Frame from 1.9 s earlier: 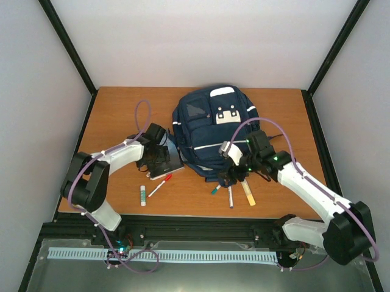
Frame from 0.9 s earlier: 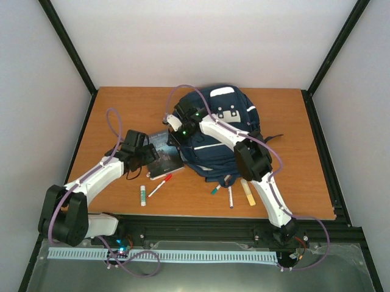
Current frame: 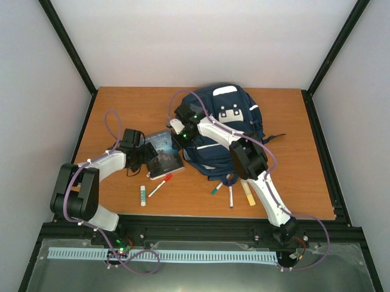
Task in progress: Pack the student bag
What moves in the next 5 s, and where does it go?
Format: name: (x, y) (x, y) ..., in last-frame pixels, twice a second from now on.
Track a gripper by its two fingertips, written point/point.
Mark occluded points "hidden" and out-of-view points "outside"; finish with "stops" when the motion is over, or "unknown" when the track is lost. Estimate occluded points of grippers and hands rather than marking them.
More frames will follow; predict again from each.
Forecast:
dark blue book: (162, 154) (164, 152) (165, 151) (167, 148) (168, 146) (170, 144) (167, 146) (168, 141) (173, 136) (182, 131) (191, 126)
left gripper: (154, 149)/(157, 156) (157, 146)/(156, 151) (158, 144)/(155, 148) (158, 141)/(156, 145) (159, 140)/(156, 144) (160, 141)/(157, 144) (160, 142)/(157, 145) (159, 138)/(157, 140) (162, 133)/(160, 135) (169, 128)/(167, 130) (176, 123)/(174, 125)
right gripper: (172, 144)/(180, 149) (175, 143)/(182, 147) (175, 141)/(183, 146) (176, 140)/(184, 144) (177, 139)/(184, 143) (177, 138)/(185, 142) (176, 141)/(184, 146) (197, 139)/(207, 147) (213, 141)/(228, 152) (211, 140)/(222, 148) (208, 138)/(217, 144)

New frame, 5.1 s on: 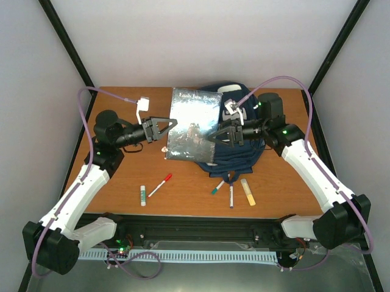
dark blue book: (193, 125) (194, 123) (191, 125) (193, 127) (193, 129) (194, 131) (215, 132) (252, 134) (279, 134) (288, 133) (291, 133)
left gripper: (177, 122)/(175, 124) (178, 119)/(176, 122) (181, 120)/(179, 123) (180, 122)/(178, 124) (181, 122)/(180, 125) (183, 123)/(181, 126) (193, 130)/(190, 134) (208, 142)/(203, 150) (222, 150)/(216, 160) (236, 155)/(229, 163) (243, 158)/(234, 166)
right gripper: (208, 137)/(216, 143) (207, 128)/(211, 133) (205, 126)/(210, 130) (208, 125)/(211, 128) (208, 130)/(211, 133) (208, 135)/(211, 138) (226, 139)/(229, 142) (259, 142)/(261, 145) (282, 145)/(284, 148) (287, 146)/(289, 150) (288, 146)/(290, 151)

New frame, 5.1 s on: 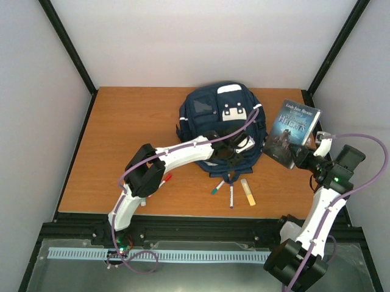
dark blue book: (291, 133) (291, 133) (289, 135) (277, 141) (262, 150) (248, 152) (237, 147) (234, 142) stops
left gripper: (243, 158)/(235, 167) (246, 158)/(238, 165) (245, 151)/(239, 157) (242, 134)/(237, 139) (238, 129)/(234, 133) (232, 130)/(227, 135) (229, 130)/(225, 135) stops
right gripper: (288, 146)/(290, 151) (288, 146)/(290, 150) (287, 146)/(289, 151) (281, 148)/(283, 152) (268, 154)/(271, 157) (255, 155)/(259, 158) (244, 146)/(248, 149) (240, 139)/(244, 142) (245, 140)/(251, 146) (248, 155)/(255, 164) (244, 162)/(250, 170)

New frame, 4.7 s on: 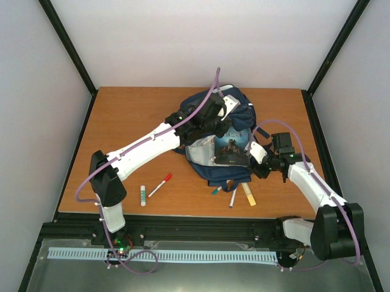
dark blue book: (232, 144) (232, 142) (227, 131) (224, 125) (224, 125) (222, 123) (220, 121) (217, 119) hidden hidden hidden
navy backpack: (221, 134) (221, 134) (221, 134) (221, 134) (221, 134) (218, 133) (213, 133) (208, 132) (206, 130) stops
left gripper: (227, 130)/(223, 134) (227, 130)/(223, 134) (227, 130)/(223, 134) (227, 130)/(223, 134) (227, 130)/(223, 134) (223, 128)/(219, 132) (214, 124)/(211, 128) (206, 120)/(203, 124) (200, 144)/(197, 148) (202, 152)/(196, 165) (189, 160)/(185, 176)
right gripper: (248, 163)/(254, 172) (242, 161)/(248, 169) (234, 149)/(241, 156) (232, 145)/(238, 152) (228, 149)/(235, 157) (228, 152)/(235, 161) (232, 156)/(241, 167) (236, 161)/(246, 174) (244, 159)/(255, 175) (244, 159)/(255, 175) (246, 162)/(257, 176)

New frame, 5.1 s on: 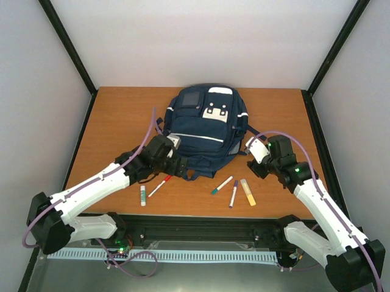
navy backpack: (206, 130) (206, 130) (207, 129) (207, 126) (205, 124) stops
left gripper: (188, 161)/(184, 177) (182, 166)/(179, 176) (184, 163)/(182, 171) (199, 159)/(197, 169) (217, 165)/(214, 176) (209, 167)/(205, 178) (189, 161)/(187, 173) (185, 153)/(184, 164) (193, 150)/(190, 161) (196, 153)/(192, 163) (189, 153)/(185, 164)
right gripper: (247, 162)/(258, 176) (247, 171)/(258, 184) (243, 167)/(253, 178) (236, 148)/(245, 156) (235, 135)/(242, 143) (234, 135)/(241, 144) (226, 151)/(233, 159) (218, 165)/(227, 172) (219, 164)/(227, 171) (221, 163)/(229, 170) (222, 162)/(230, 170)

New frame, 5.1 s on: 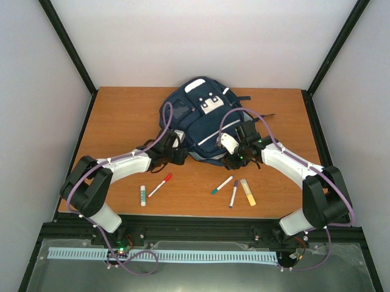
left gripper: (187, 153)/(183, 164) (189, 156)/(185, 167) (190, 155)/(185, 165) (198, 161)/(192, 171) (207, 168)/(201, 177) (215, 167)/(209, 176) (223, 162)/(215, 171) (223, 169)/(216, 178) stops
right gripper: (222, 162)/(230, 170) (222, 162)/(230, 170) (221, 162)/(229, 170) (221, 162)/(230, 171) (221, 163)/(230, 171) (226, 160)/(235, 169) (239, 154)/(248, 162) (245, 154)/(253, 163) (248, 146)/(253, 154) (249, 147)/(254, 154) (255, 148)/(258, 155)

